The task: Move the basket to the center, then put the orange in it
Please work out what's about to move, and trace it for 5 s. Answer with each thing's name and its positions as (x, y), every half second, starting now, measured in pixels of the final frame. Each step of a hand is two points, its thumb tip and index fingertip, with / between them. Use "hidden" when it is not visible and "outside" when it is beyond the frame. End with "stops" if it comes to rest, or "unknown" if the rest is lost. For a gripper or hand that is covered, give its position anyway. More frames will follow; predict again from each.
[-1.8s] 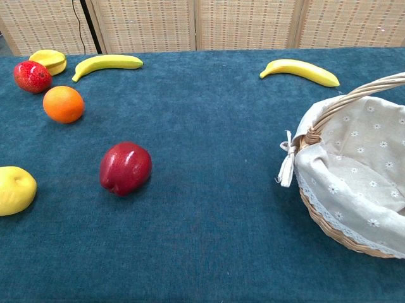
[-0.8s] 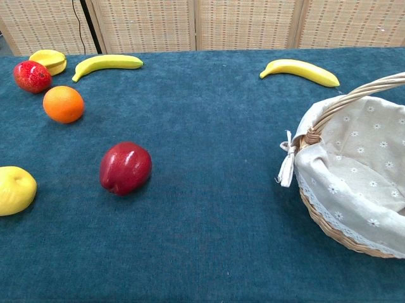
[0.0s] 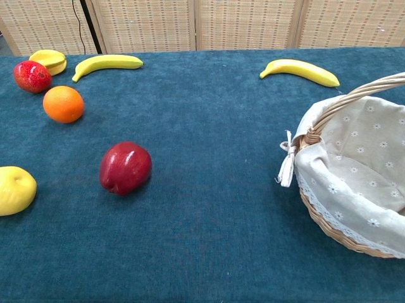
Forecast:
wicker basket with white liner: (367, 169) (367, 169) (351, 154) (327, 129) (305, 121) (265, 118) (233, 114) (226, 103) (209, 85) (217, 84) (211, 76)
right robot hand: outside (389, 163)/(346, 74) (372, 128)/(369, 71) (355, 88)/(385, 58) (304, 79)/(327, 51) (243, 68)/(261, 39) (198, 56)/(212, 25) (189, 38)/(205, 11) (192, 18)/(208, 1) (200, 15)/(215, 0) (200, 13)/(215, 0)

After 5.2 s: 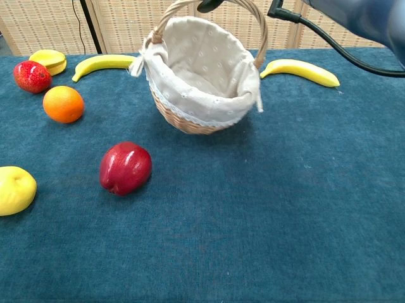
wicker basket with white liner: (202, 69) (223, 108) stops
right robot hand: (199, 9)/(214, 0) (235, 70)/(206, 14) (275, 102)/(225, 54) (305, 44)/(278, 0) outside outside outside outside outside outside outside
left robot hand: outside outside outside outside outside outside outside outside (25, 112)/(35, 47) (51, 123)/(62, 68) (59, 122)/(67, 81)

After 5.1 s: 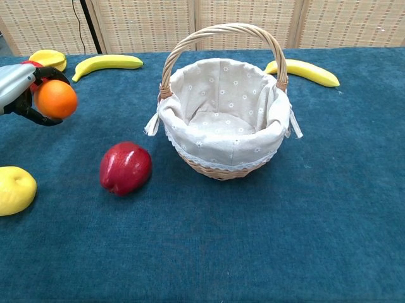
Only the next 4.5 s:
orange: (56, 100) (60, 80) (26, 55) (73, 69) (142, 79) (192, 86) (203, 95) (227, 110) (215, 112) (213, 112)
left robot hand: (61, 121)/(68, 84) (66, 107)/(78, 59) (32, 95)/(55, 30) (71, 109)/(106, 49) (134, 117)/(174, 60) (180, 121)/(225, 65) (176, 125)/(232, 55) (140, 123)/(199, 32) (26, 96)/(47, 0) outside

